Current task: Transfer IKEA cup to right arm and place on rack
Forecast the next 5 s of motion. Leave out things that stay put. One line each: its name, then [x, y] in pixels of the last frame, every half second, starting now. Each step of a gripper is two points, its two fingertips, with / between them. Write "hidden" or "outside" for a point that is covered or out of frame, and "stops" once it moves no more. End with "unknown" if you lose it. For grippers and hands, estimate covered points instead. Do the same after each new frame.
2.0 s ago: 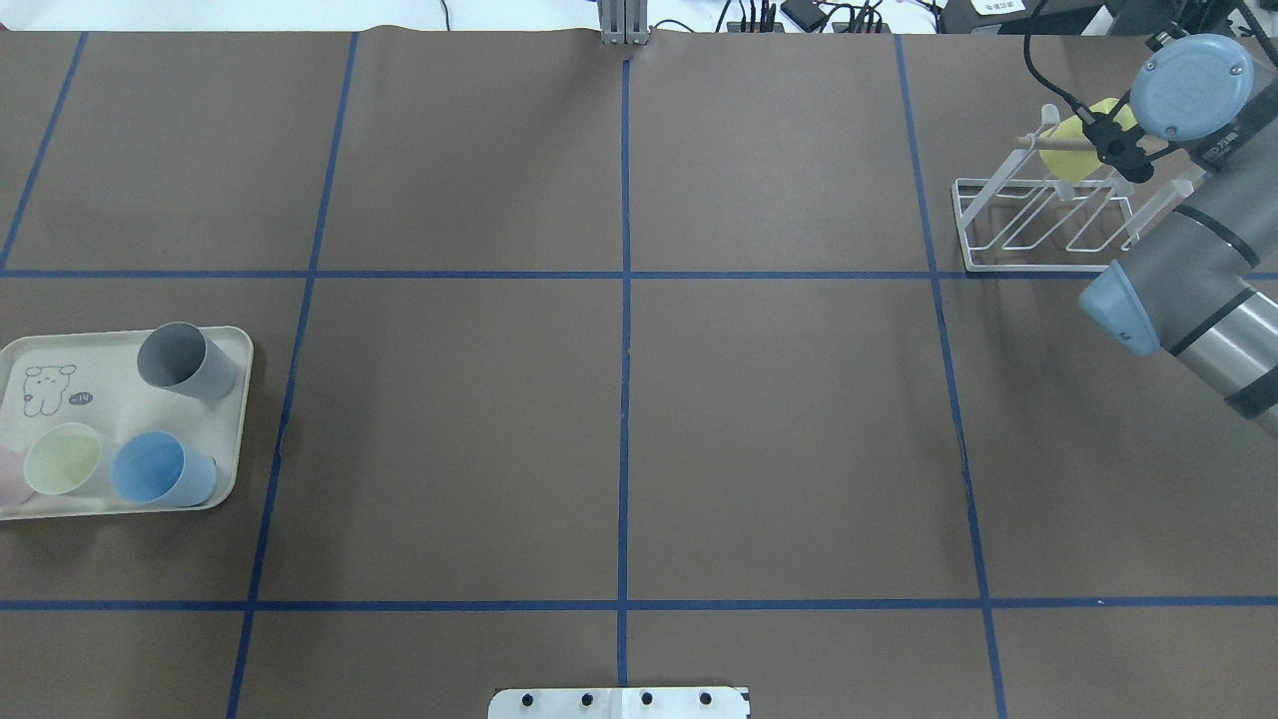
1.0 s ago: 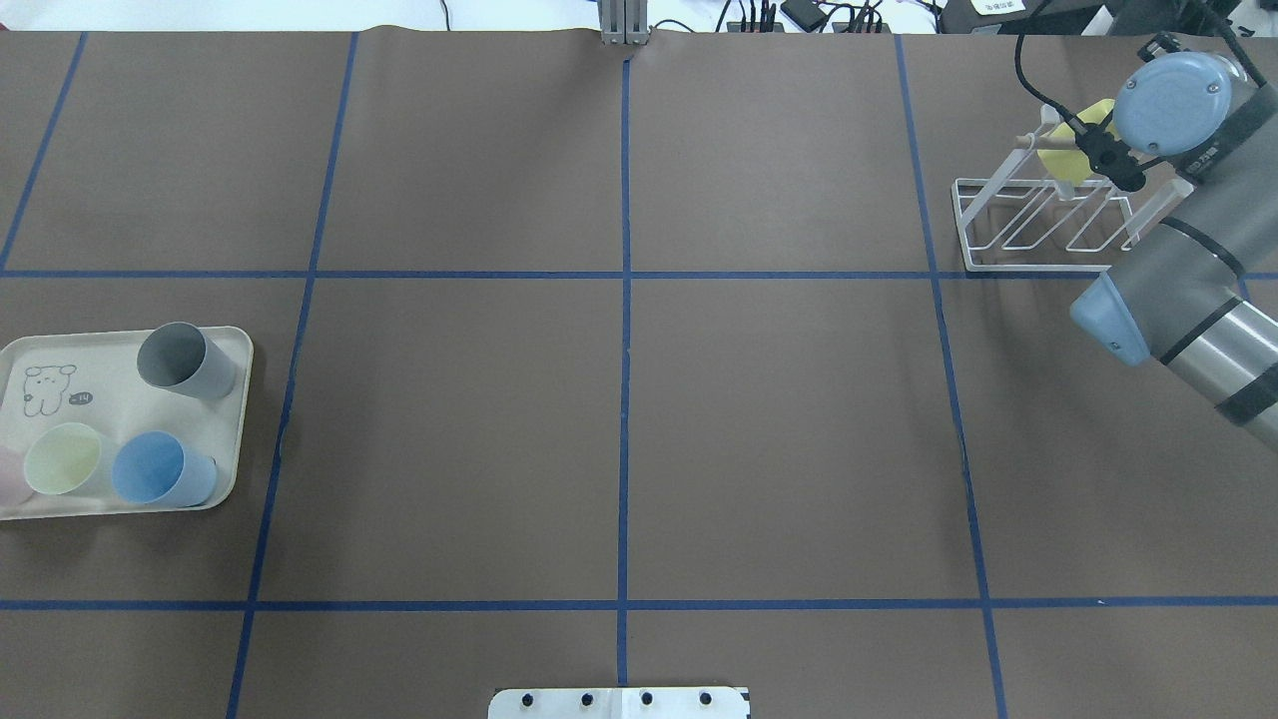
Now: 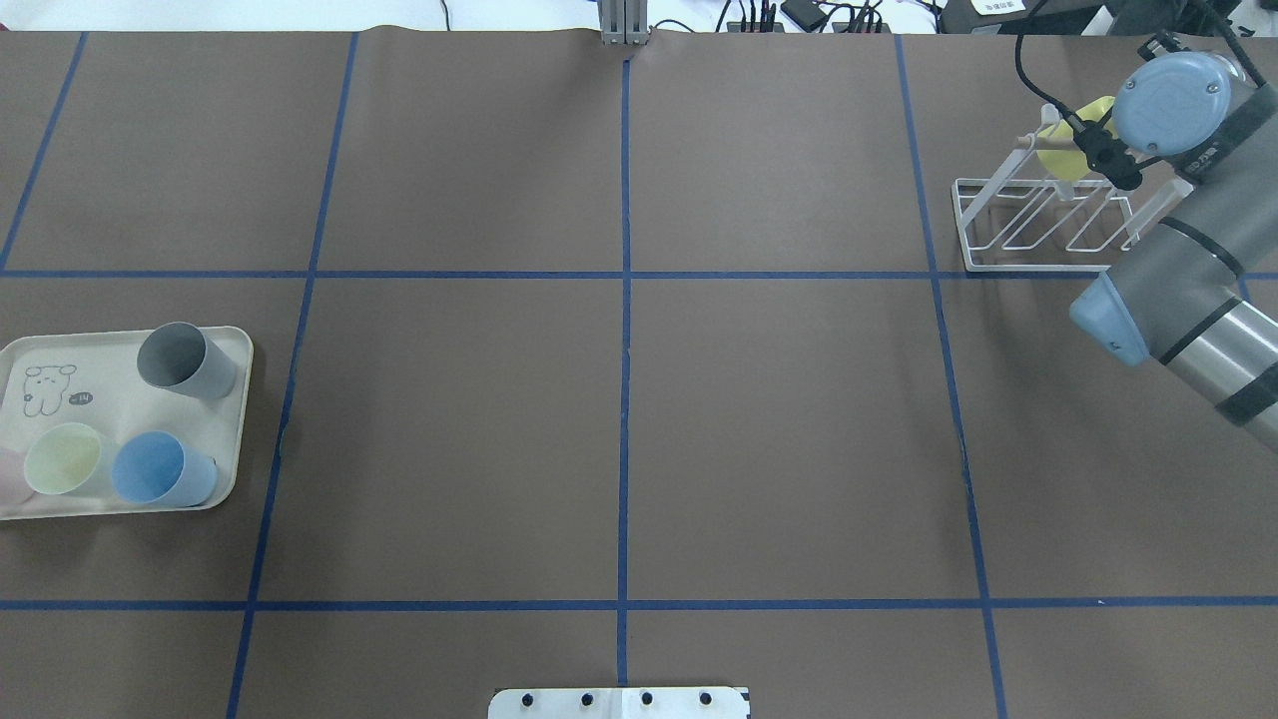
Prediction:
grey cup: [188, 362] [188, 362] [188, 362] [188, 362] [188, 362] [188, 362] [188, 362] [188, 362] [191, 350] [193, 330] [262, 320]
robot's left gripper: outside outside outside outside outside outside/[52, 321] [86, 324]/[156, 330] [128, 341]/[179, 343] [154, 342]/[157, 342] [151, 323]/[153, 323] [199, 302]/[201, 301]
robot's right gripper: [1227, 107]/[1186, 66] [1231, 113]/[1177, 59] [1200, 104]/[1150, 43] [1095, 150]/[1077, 71] [993, 210]/[1010, 127] [861, 283]/[896, 210] [788, 313]/[831, 245] [781, 319]/[824, 250] [779, 320]/[822, 252] [755, 343]/[796, 273] [701, 364]/[738, 292]

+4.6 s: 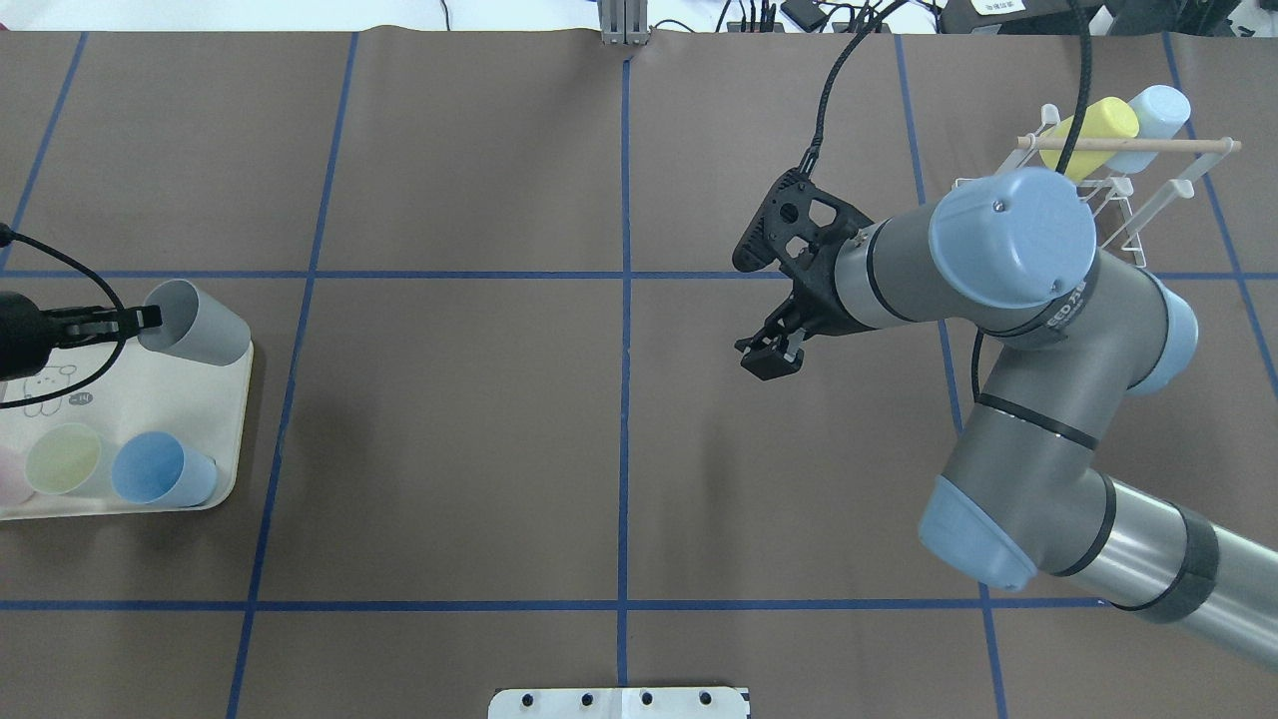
grey cup: [194, 324] [290, 319] [387, 314] [474, 317] [523, 359] [549, 381] [554, 385] [557, 387] [563, 387] stops
robot's left gripper: [159, 315]/[161, 315] [222, 294]/[223, 293] [364, 297]/[365, 295] [454, 339]/[455, 338] [498, 376]/[500, 374] [512, 389]/[514, 388] [518, 391]/[520, 390] [517, 392]/[518, 391] [525, 391]/[526, 390] [527, 390]/[529, 388] [507, 392]/[535, 375]
robot's right gripper: [739, 350]/[778, 279] [685, 374]/[721, 301] [640, 412]/[671, 337] [618, 435]/[647, 358] [595, 435]/[624, 356] [577, 439]/[608, 358] [568, 447]/[600, 365] [564, 447]/[595, 365] [563, 446]/[594, 365] [563, 435]/[588, 370] [563, 429]/[586, 368]

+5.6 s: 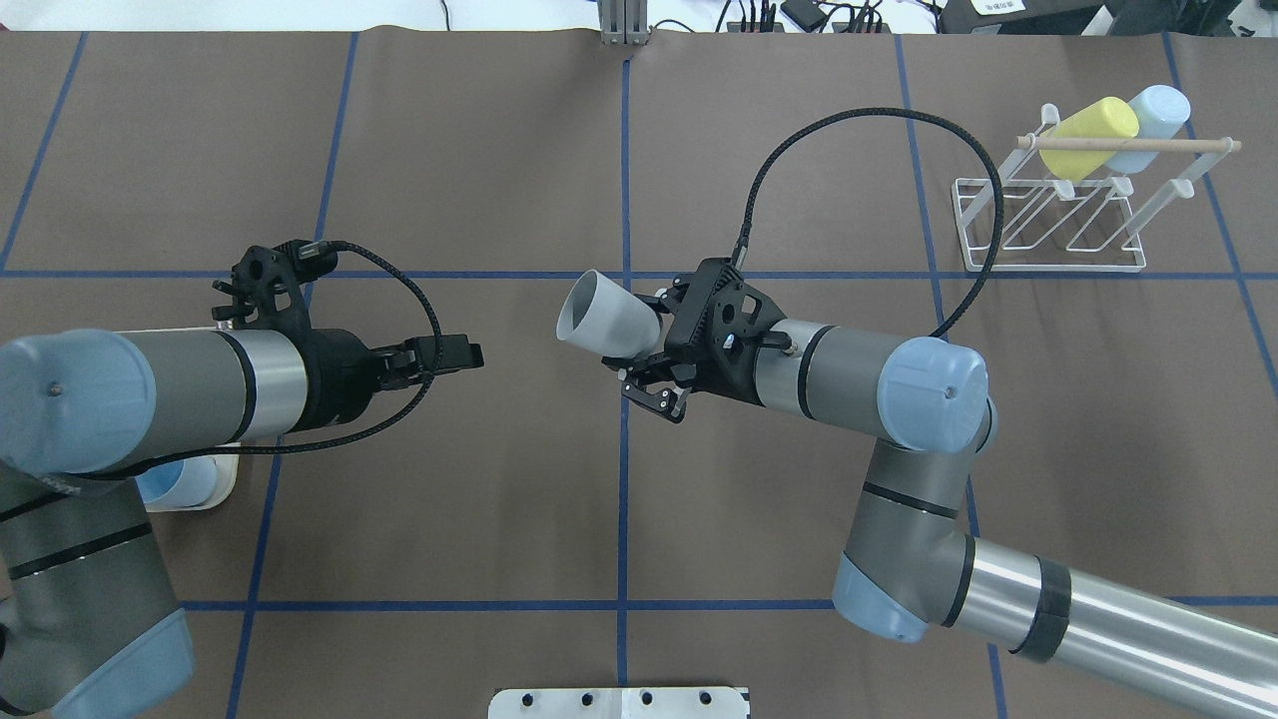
grey cup: [609, 318] [682, 258] [767, 206] hidden hidden [1122, 56] hidden hidden hidden hidden [1026, 144]
robot's left gripper: [413, 376]/[480, 357] [283, 349]/[367, 346] [117, 293]/[206, 315] [38, 272]/[126, 305] stops
robot's right gripper: [605, 363]/[631, 308] [672, 317]/[700, 260] [835, 215]/[854, 150] [1018, 109]/[1012, 39] [1153, 36]/outside [1164, 52]/outside [1137, 83]/[1113, 30] [1123, 100]/[1099, 47] [1110, 124]/[1086, 74] [1099, 138]/[1070, 77] [1051, 117]/[1022, 43]

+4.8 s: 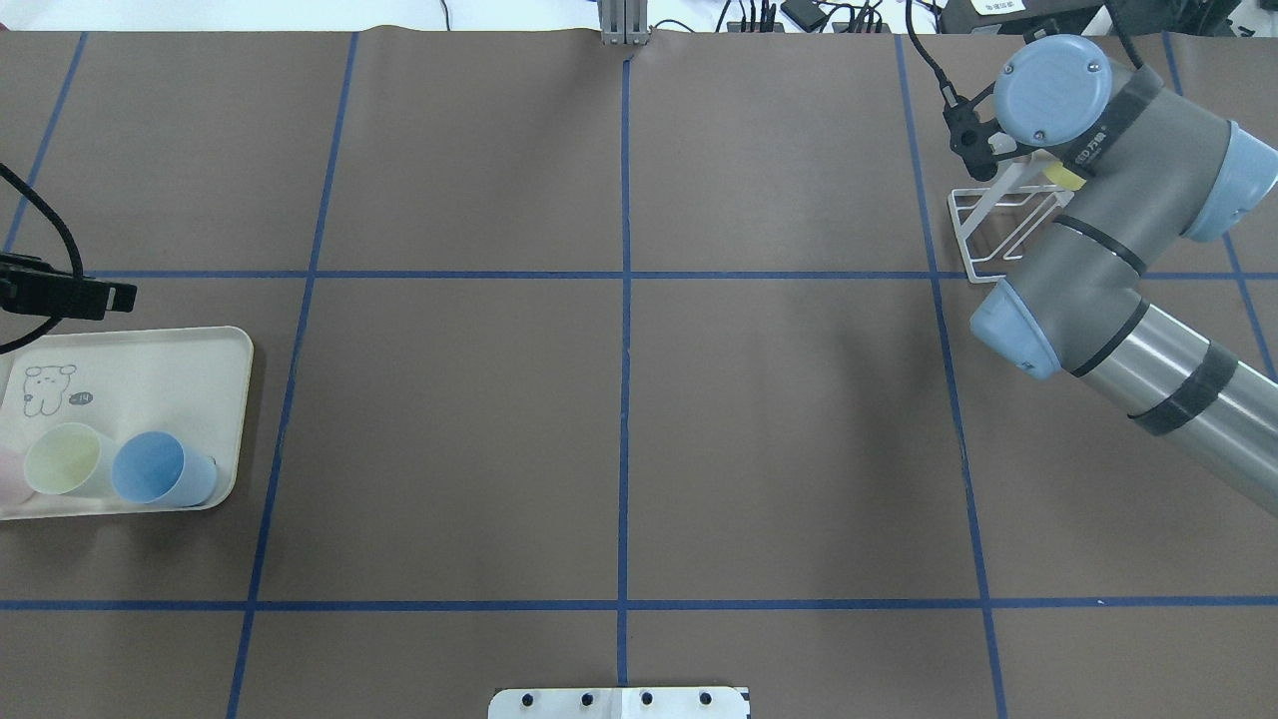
pale cream cup: [70, 459] [70, 459] [70, 459] [70, 459] [70, 459] [70, 459] [70, 459] [70, 459] [71, 454] [32, 394] [179, 364]
robot's left gripper: [43, 272]/[130, 299] [44, 273]/[132, 299] [47, 282]/[134, 306] outside/[86, 342] outside/[31, 397] outside/[39, 433] outside/[63, 461] [36, 444]/[60, 455] [53, 447]/[55, 448] outside [39, 307]/[40, 308]
robot's right gripper: [1085, 132]/[1053, 61] [988, 111]/[973, 28] [835, 170]/[864, 84] [689, 267]/[741, 197] [645, 323]/[702, 258] [636, 334]/[693, 269] [634, 339]/[691, 273] [633, 343]/[689, 278] [629, 347]/[685, 282] [622, 352]/[678, 286] [567, 382]/[621, 314]

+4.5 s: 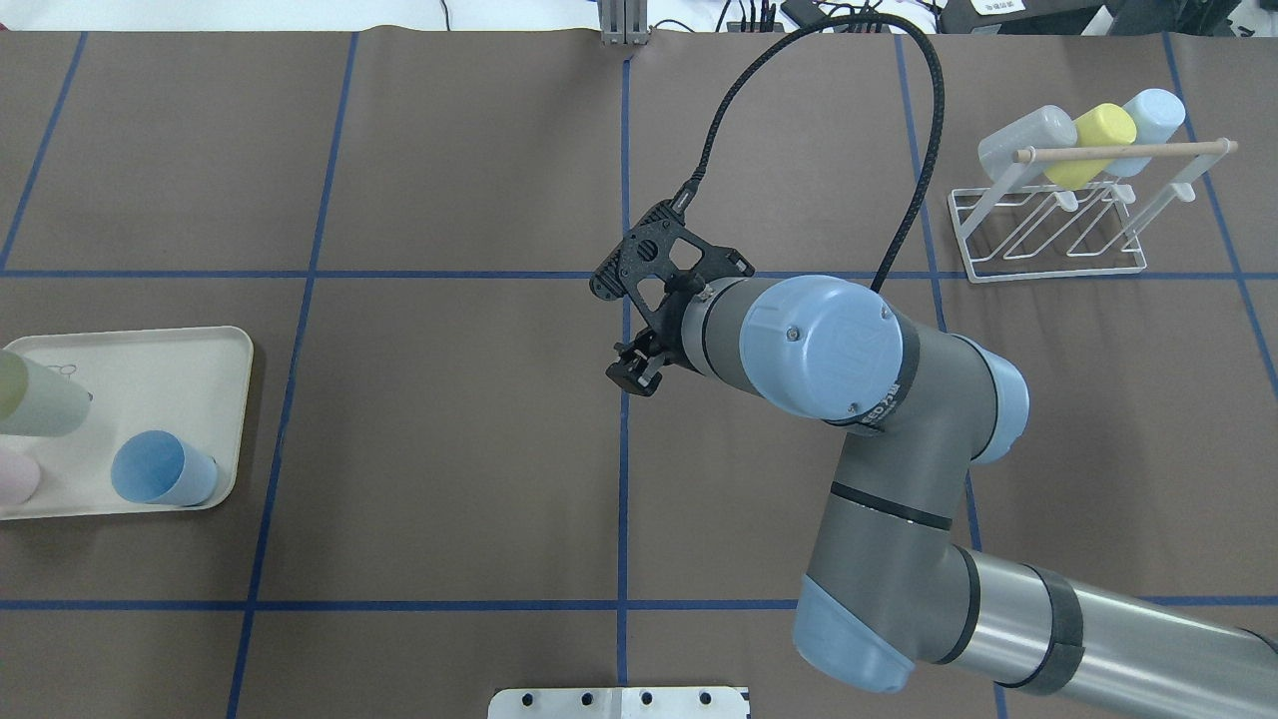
pale cream cup: [32, 393] [181, 363] [330, 333] [468, 347] [495, 360] [504, 368] [505, 372] [506, 374] [508, 375] stops
robot's left gripper: outside [40, 307]/[41, 307] [238, 298]/[239, 298] [430, 346]/[432, 346] [456, 360]/[457, 359] [461, 367]/[462, 367] [462, 371]/[464, 371] [463, 373]/[465, 373] [464, 375]/[466, 374] stops
robot's right gripper: [622, 352]/[678, 286] [566, 383]/[620, 315] [523, 422]/[570, 350] [511, 433]/[552, 354] [504, 431]/[546, 348] [505, 427]/[546, 344] [508, 422]/[548, 338] [507, 428]/[547, 344] [507, 425]/[548, 341] [506, 423]/[547, 341] [504, 414]/[539, 345]

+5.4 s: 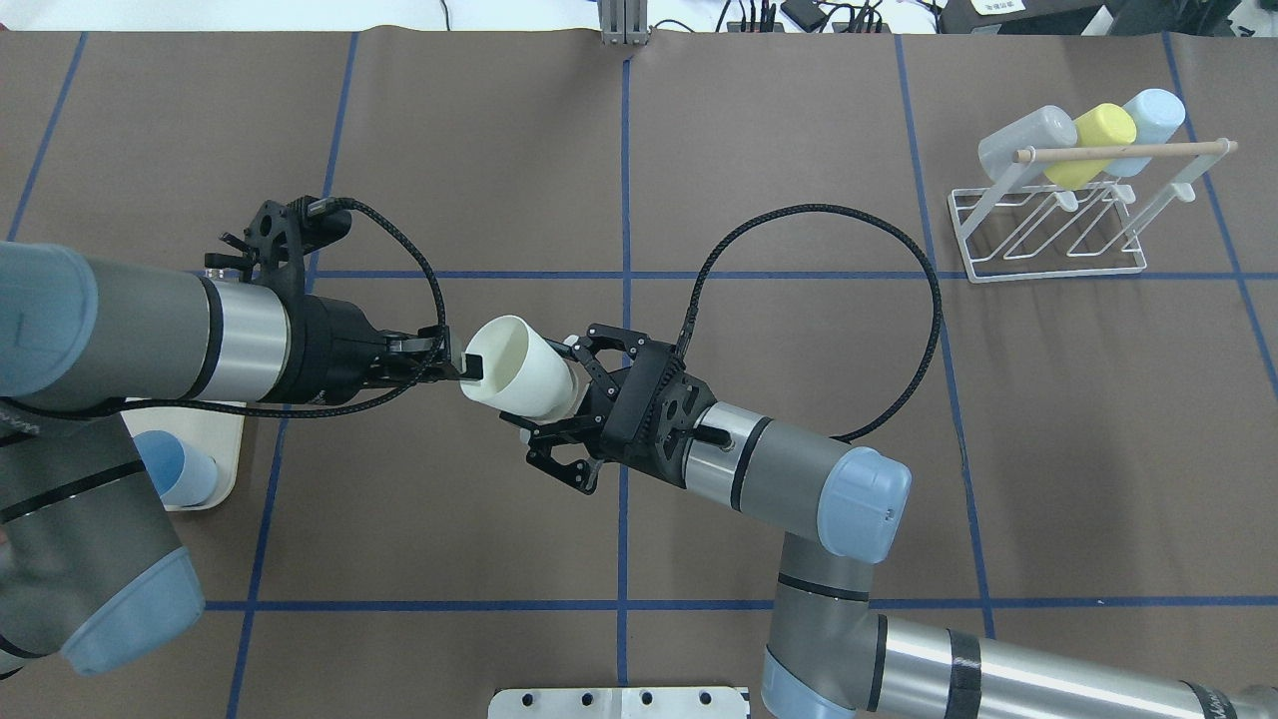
pale cream cup: [521, 369] [528, 364] [553, 347] [644, 296] [793, 223] [950, 171] [1079, 147] [1124, 156] [1169, 164] stops
robot's left gripper: [477, 370]/[478, 369] [462, 370]/[491, 364] [382, 358]/[450, 347] [204, 331]/[274, 339] outside/[64, 319] outside/[37, 326] outside/[39, 327] outside/[44, 325] stops
robot's right gripper: [504, 414]/[538, 346] [505, 405]/[537, 344] [540, 385]/[571, 328] [616, 343]/[648, 286] [806, 270]/[836, 206] [1035, 215]/[1044, 139] [1210, 178]/[1191, 106] [1208, 192]/[1185, 130] [1196, 193]/[1173, 136] stops

